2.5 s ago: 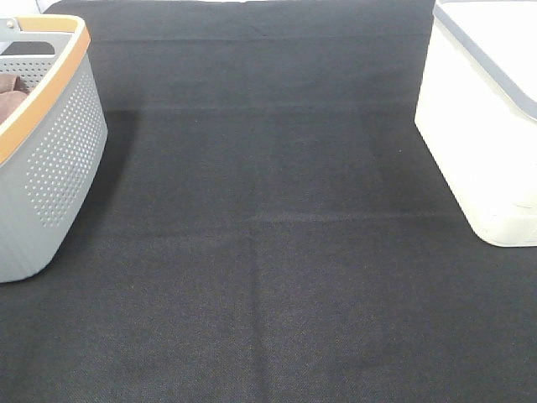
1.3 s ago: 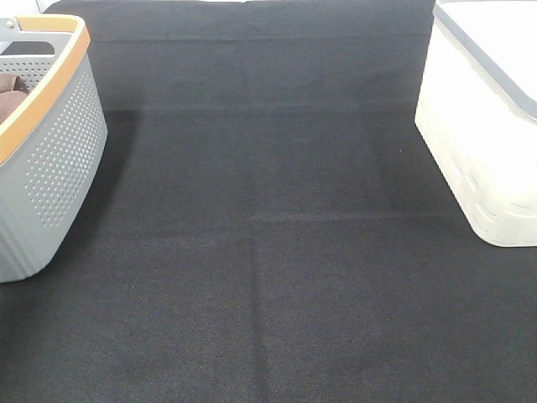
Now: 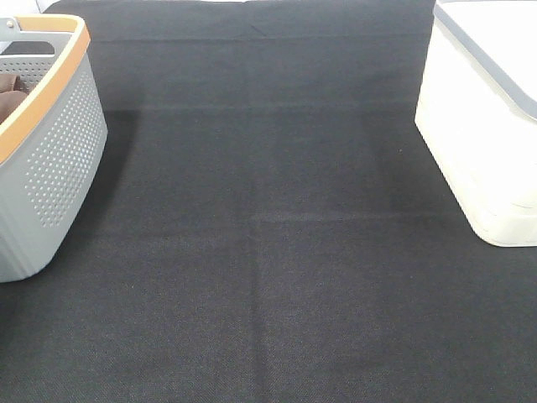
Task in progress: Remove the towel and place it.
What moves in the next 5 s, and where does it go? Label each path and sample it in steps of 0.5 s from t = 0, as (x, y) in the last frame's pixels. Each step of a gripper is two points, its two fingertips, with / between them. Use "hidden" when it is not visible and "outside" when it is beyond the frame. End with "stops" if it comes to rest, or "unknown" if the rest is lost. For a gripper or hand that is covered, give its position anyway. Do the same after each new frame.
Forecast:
brown towel: (8, 104) (8, 104) (8, 104) (8, 100) (12, 84) (35, 41) (74, 29) (138, 36) (205, 47) (271, 59) (285, 66)

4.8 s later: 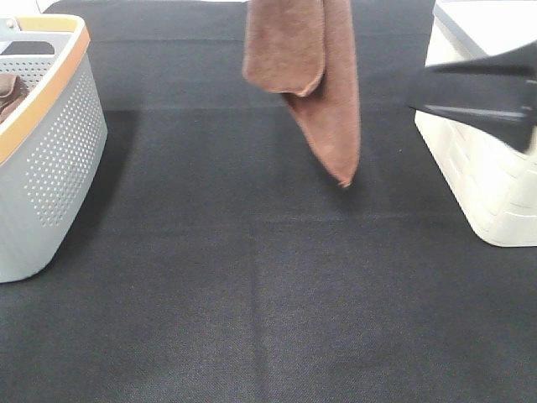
brown towel: (310, 65) (255, 67) (298, 67) (260, 67) (288, 67) (278, 67) (281, 67) (281, 67) (281, 67) (268, 67) (267, 67)
right gripper: (408, 102)/(416, 74) (285, 128)/(283, 105) (264, 135)/(267, 124) (234, 122)/(239, 112) (251, 119)/(255, 109) (250, 103)/(254, 94) (236, 82)/(241, 74) (243, 75)/(248, 67) (251, 67)/(256, 60) (253, 105)/(258, 96) (253, 117)/(258, 107)

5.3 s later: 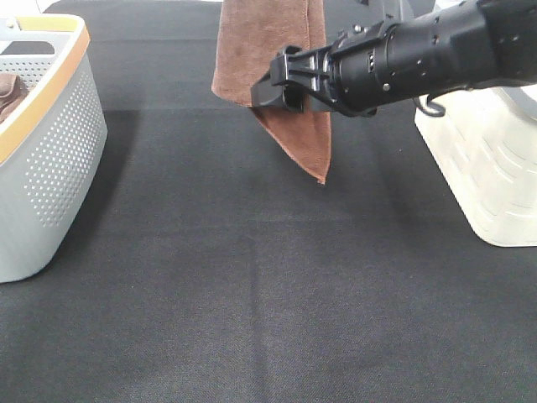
brown towel: (279, 67) (270, 65) (263, 65) (262, 70) (262, 83) (268, 87) (279, 85) (274, 57) (286, 39) (290, 76) (293, 105)
left gripper: outside outside outside outside outside outside outside outside outside (181, 46)/(187, 46) (163, 85)/(170, 85)
right gripper: (251, 99)/(256, 91) (254, 90)/(258, 82) (257, 87)/(261, 79) (262, 99)/(264, 90) (276, 139)/(274, 130) (331, 126)/(327, 119) (388, 57)/(383, 52) outside outside (394, 55)/(400, 57) (388, 82)/(394, 84)

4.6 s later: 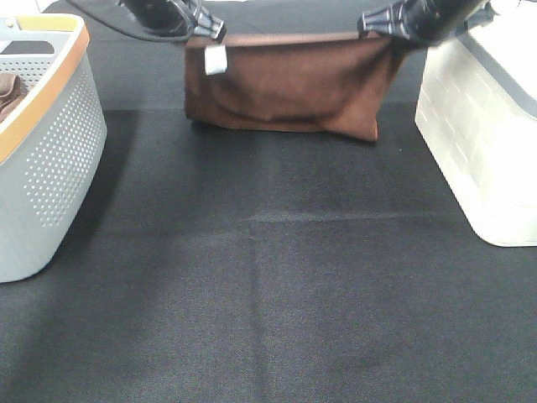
brown towel: (290, 84) (293, 110) (284, 129) (273, 147) (263, 168) (266, 200) (269, 222) stops
left gripper: (181, 46)/(187, 46) (159, 95)/(165, 95) (146, 129)/(153, 129) (135, 159)/(142, 159) (125, 196)/(133, 198) (108, 221)/(141, 230) (93, 230)/(149, 245) (49, 116)/(116, 130) outside outside outside
right gripper: (394, 55)/(400, 57) (386, 89)/(393, 91) (386, 116)/(393, 118) (387, 142)/(394, 143) (390, 181)/(397, 182) (379, 222)/(421, 218) (370, 245)/(441, 236) (383, 156)/(461, 153) outside outside outside

